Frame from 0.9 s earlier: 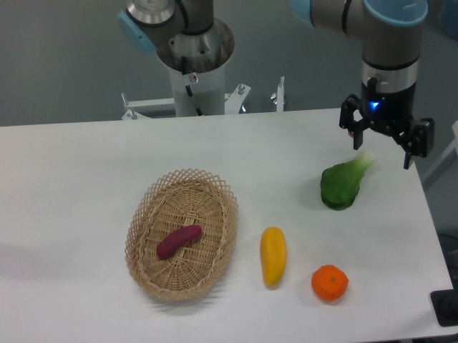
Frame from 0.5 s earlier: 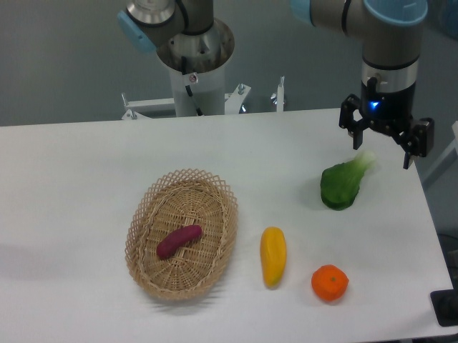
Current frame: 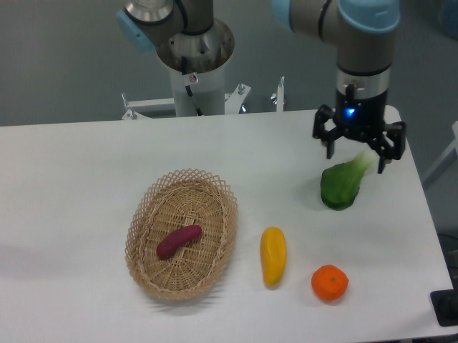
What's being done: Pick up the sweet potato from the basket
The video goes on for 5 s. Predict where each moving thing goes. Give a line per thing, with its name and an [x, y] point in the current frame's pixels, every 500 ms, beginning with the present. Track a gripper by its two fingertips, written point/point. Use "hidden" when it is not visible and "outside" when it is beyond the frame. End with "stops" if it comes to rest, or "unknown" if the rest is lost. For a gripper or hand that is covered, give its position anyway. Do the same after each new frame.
purple sweet potato: [179, 241] [179, 241] [179, 241] [179, 241] [179, 241] [179, 241] [179, 239] [195, 240] [255, 238] [318, 231] [370, 209]
gripper: [380, 171]/[333, 157] [321, 187]/[276, 176] [246, 221]/[209, 204] [200, 244]/[167, 226] [190, 246]/[159, 228] [186, 248]/[157, 230] [179, 245]/[169, 239] [182, 248]/[173, 243] [228, 253]/[218, 248] [322, 238]/[309, 233] [375, 213]/[362, 208]

